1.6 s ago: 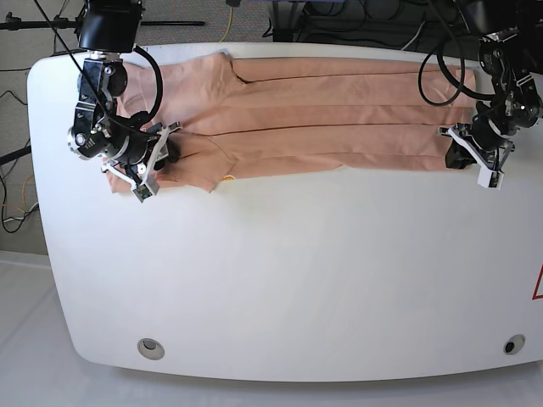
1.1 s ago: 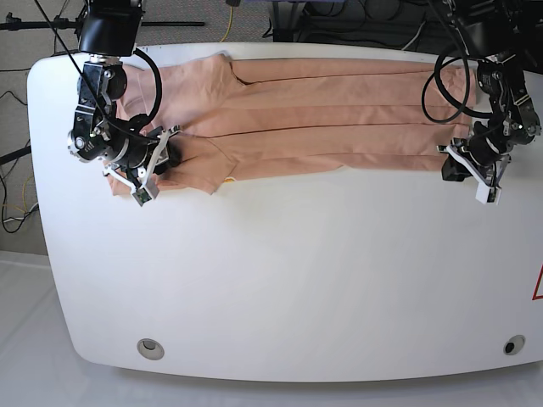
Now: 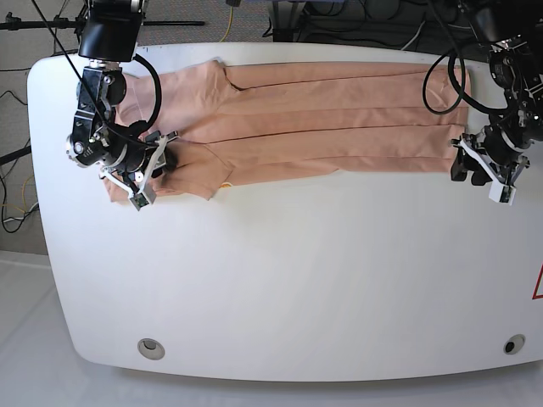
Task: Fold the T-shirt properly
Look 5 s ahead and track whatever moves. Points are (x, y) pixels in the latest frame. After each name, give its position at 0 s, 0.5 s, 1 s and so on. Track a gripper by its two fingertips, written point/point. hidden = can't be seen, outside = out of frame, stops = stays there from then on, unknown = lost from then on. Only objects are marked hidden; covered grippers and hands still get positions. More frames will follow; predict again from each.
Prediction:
robot's left gripper: (474, 185)/(458, 181) (499, 181)/(476, 179) (480, 181)/(459, 178) (489, 166)/(469, 164) (496, 170)/(476, 168) (485, 169)/(464, 167) (477, 167)/(460, 166) (480, 170)/(462, 169) (475, 172)/(457, 170) (471, 170)/(461, 169) (474, 170)/(457, 168)

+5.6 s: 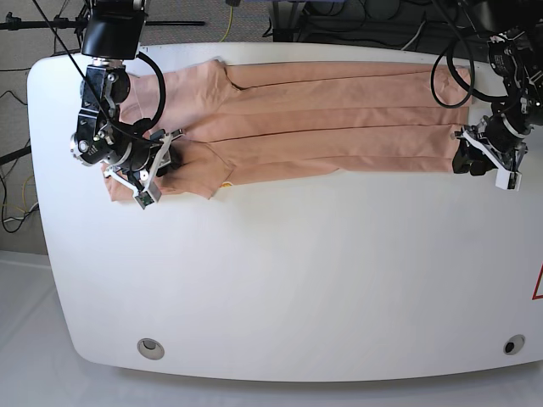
robot's left gripper: (472, 176)/(459, 174) (472, 178)/(458, 177) (461, 173)/(458, 173) (470, 185)/(457, 182) (476, 191)/(452, 187) (485, 187)/(462, 184) (481, 185)/(458, 181) (473, 181)/(454, 178) (463, 177)/(461, 176) (463, 178)/(460, 178) (481, 189)/(462, 187)

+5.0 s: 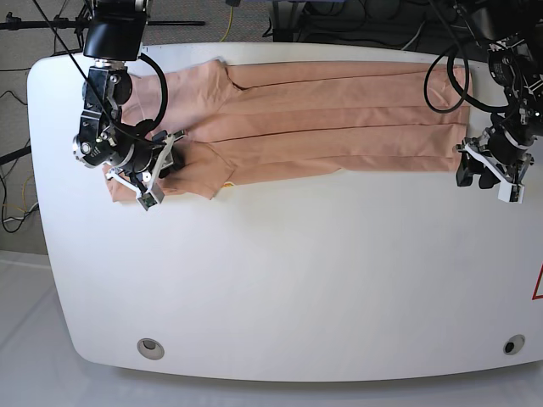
robot's left gripper: (481, 189)/(462, 187) (482, 196)/(462, 193) (483, 197)/(463, 194) (483, 201)/(463, 198) (482, 199)/(462, 196) (481, 194)/(462, 191) (482, 195)/(463, 192) (481, 197)/(462, 195) (485, 183)/(468, 181) (482, 181)/(464, 179) (472, 178)/(455, 176)

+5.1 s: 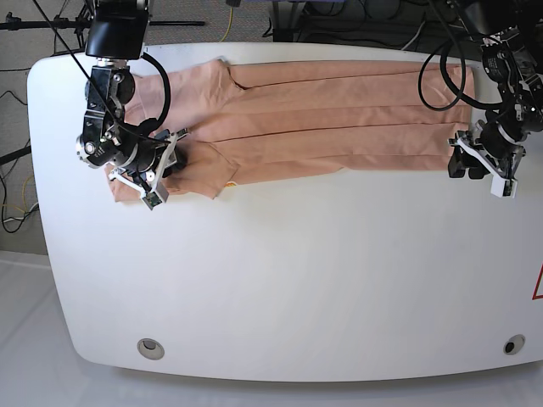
robot's left gripper: (470, 178)/(454, 177) (471, 166)/(451, 164) (468, 166)/(452, 164) (471, 166)/(448, 164) (471, 164)/(446, 160) (478, 164)/(455, 159) (496, 166)/(476, 164) (483, 165)/(461, 162) (485, 162)/(462, 159) (493, 160)/(471, 158) (483, 155)/(462, 154)
robot's right gripper: (182, 166)/(171, 172) (182, 166)/(171, 171) (182, 166)/(171, 171) (183, 166)/(171, 172) (189, 174)/(178, 181) (181, 175)/(169, 183) (175, 164)/(163, 173) (195, 163)/(186, 169) (190, 162)/(189, 163) stops

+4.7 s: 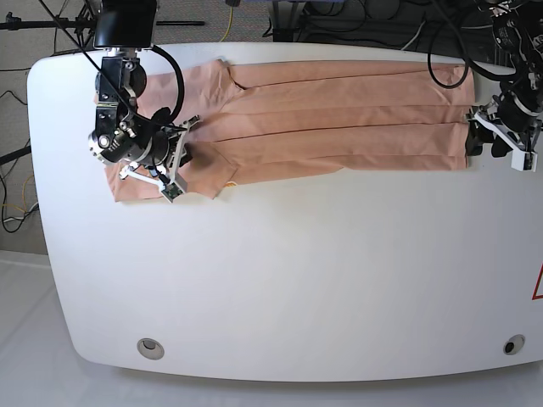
robot's left gripper: (492, 158)/(470, 156) (485, 154)/(465, 153) (484, 154)/(463, 155) (484, 152)/(462, 155) (478, 154)/(456, 156) (468, 159)/(446, 159) (453, 157)/(447, 157) (454, 160)/(452, 160) (456, 161)/(454, 160) (456, 168)/(454, 168) (432, 172)/(429, 172)

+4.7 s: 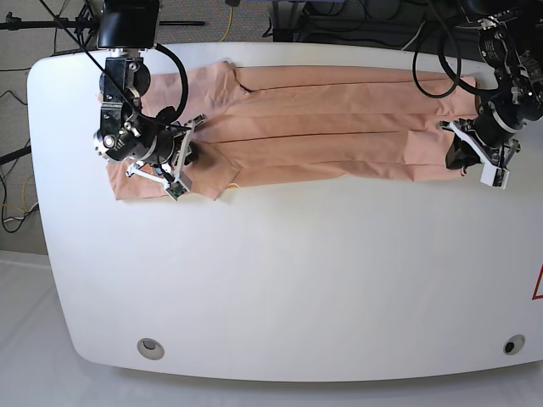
robot's left gripper: (452, 169)/(450, 169) (441, 171)/(438, 170) (476, 181)/(454, 173) (451, 185)/(430, 177) (357, 155)/(356, 155) (435, 163)/(431, 162) (459, 154)/(447, 150) (474, 152)/(461, 149) (482, 156)/(465, 154) (465, 173)/(448, 168) (474, 172)/(457, 168)

